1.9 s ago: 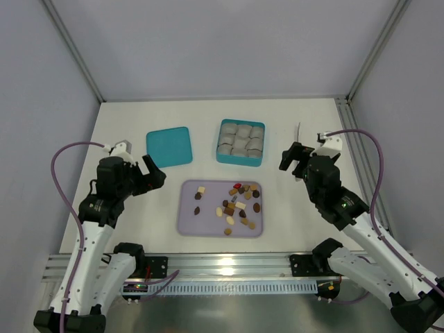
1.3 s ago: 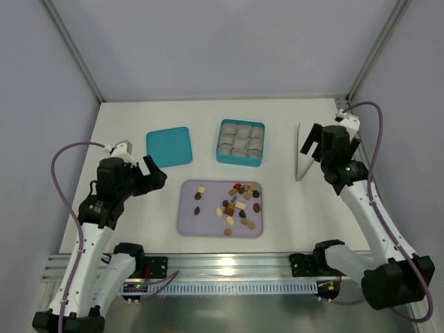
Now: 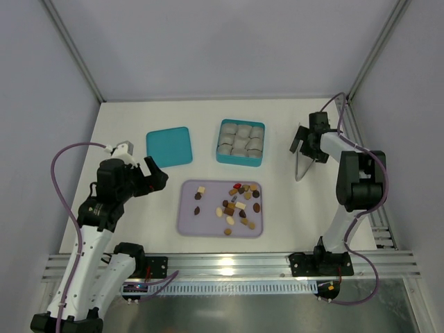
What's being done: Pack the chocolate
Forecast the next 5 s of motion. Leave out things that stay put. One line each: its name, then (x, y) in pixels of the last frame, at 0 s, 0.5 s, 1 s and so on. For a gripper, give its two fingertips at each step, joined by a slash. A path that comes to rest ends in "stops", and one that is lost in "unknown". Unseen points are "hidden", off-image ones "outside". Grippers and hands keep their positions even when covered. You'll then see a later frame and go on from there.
metal tongs: (305, 151) (305, 151) (304, 153) (301, 143) (289, 155) (270, 189) (253, 203) (251, 207) (252, 208) stops
robot's right gripper: (295, 152)/(315, 160) (296, 155)/(315, 162) (298, 155)/(309, 159) (295, 144)/(307, 148) (284, 156)/(294, 157) (267, 191)/(275, 189) (246, 210)/(254, 207) (249, 211)/(256, 207) (250, 213)/(258, 209) (251, 216)/(258, 212) (250, 218)/(257, 214)

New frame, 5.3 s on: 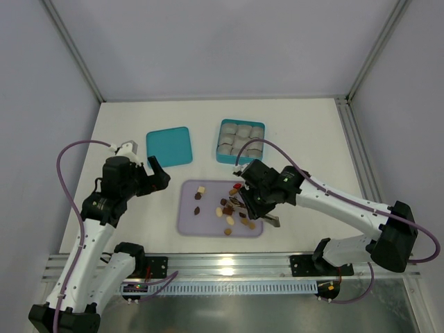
metal tongs: (251, 212) (250, 208) (250, 208) (250, 208) (249, 209) (249, 207) (250, 202) (251, 190) (248, 157) (244, 130) (243, 132)
caramel square chocolate: (230, 204) (229, 203) (229, 203) (229, 203) (229, 202) (229, 199) (230, 192) (230, 179) (231, 148) (232, 124) (232, 127)
robot's right gripper: (250, 217)/(256, 213) (248, 211)/(253, 208) (249, 212)/(254, 209) (248, 213)/(254, 209) (247, 213)/(253, 209) (246, 214)/(253, 209) (248, 209)/(253, 206) (250, 196)/(256, 194) (243, 143)/(248, 142) (240, 135)/(245, 135) (241, 137)/(246, 136)

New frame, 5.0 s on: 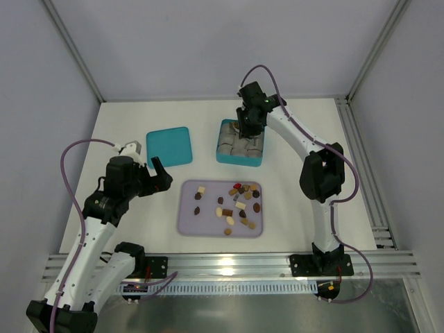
metal tongs: (243, 132) (243, 132) (246, 151) (246, 182) (240, 205) (241, 207) (241, 208) (240, 210) (240, 211) (247, 184) (255, 157)
small dark square chocolate: (221, 200) (221, 200) (221, 200) (221, 200) (221, 200) (221, 200) (221, 200) (221, 200) (222, 196) (232, 169) (241, 141)
robot's right gripper: (241, 137)/(246, 136) (239, 137)/(247, 136) (245, 134)/(254, 133) (243, 196)/(252, 192) (237, 210)/(245, 206) (237, 213)/(244, 210) (238, 213)/(246, 210) (237, 215)/(245, 212) (236, 216)/(243, 213) (236, 208)/(242, 206) (251, 168)/(257, 167)

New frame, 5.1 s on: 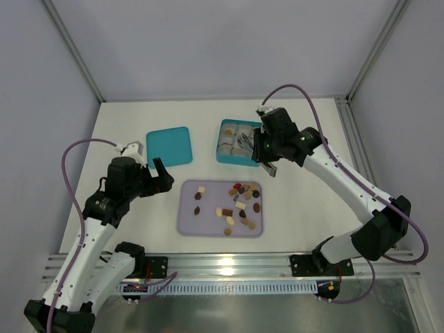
metal tongs: (256, 154) (253, 131) (253, 132) (253, 134) (253, 147) (255, 186) (261, 216) (260, 220) (259, 222) (260, 222) (262, 194)
small dark square chocolate: (242, 138) (244, 123) (245, 127) (243, 131) stops
dark teardrop chocolate: (242, 214) (242, 214) (242, 214) (242, 214) (242, 214) (242, 214) (242, 214) (242, 214) (242, 213) (244, 209) (248, 179)
robot's right gripper: (253, 158)/(258, 158) (249, 133)/(254, 133) (250, 138)/(255, 137) (248, 140)/(257, 139) (250, 139)/(259, 138) (254, 202)/(263, 198) (258, 223)/(267, 219) (258, 227)/(267, 222) (256, 228)/(265, 224) (257, 228)/(263, 225) (257, 214)/(262, 212)

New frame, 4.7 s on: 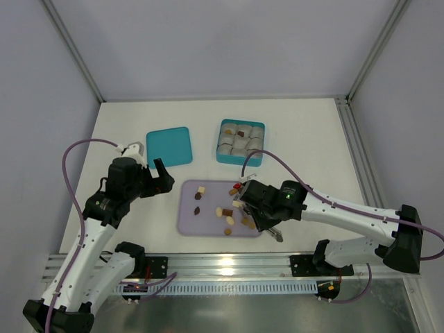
metal tongs: (260, 222) (263, 182) (264, 146) (263, 133) (262, 135) (262, 136) (263, 185) (265, 211) (266, 223) (265, 225) (261, 214)
dark teardrop chocolate: (245, 208) (249, 167) (254, 132) hidden hidden hidden (255, 135) stops
caramel rectangular chocolate: (244, 221) (244, 221) (244, 221) (244, 221) (244, 221) (244, 221) (244, 221) (244, 221) (244, 221) (244, 220) (240, 206)
robot's right gripper: (258, 227)/(264, 224) (258, 202)/(264, 200) (260, 147)/(266, 146) (259, 136)/(264, 135) (257, 139)/(265, 139) (256, 139)/(265, 138) (254, 188)/(262, 185) (264, 223)/(272, 218) (264, 230)/(272, 224) (263, 231)/(270, 226) (261, 222)/(266, 218)

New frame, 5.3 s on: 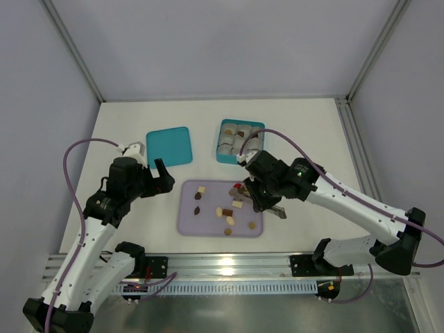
metal tongs: (257, 203) (246, 144) (243, 143) (240, 142) (247, 139) (251, 182) (252, 215) (250, 217) (249, 217) (248, 213) (248, 206)
caramel rectangular chocolate: (234, 192) (231, 134) (230, 135) stops
brown bar chocolate: (228, 212) (228, 212) (228, 212) (228, 212) (228, 212) (228, 212) (228, 212) (228, 211) (228, 209) (228, 205) (228, 196)
robot's right gripper: (256, 206)/(261, 203) (242, 148)/(247, 146) (236, 146)/(241, 145) (235, 145)/(242, 144) (240, 141)/(248, 139) (246, 203)/(253, 198) (250, 222)/(256, 216) (248, 222)/(255, 216) (248, 221)/(254, 214) stops

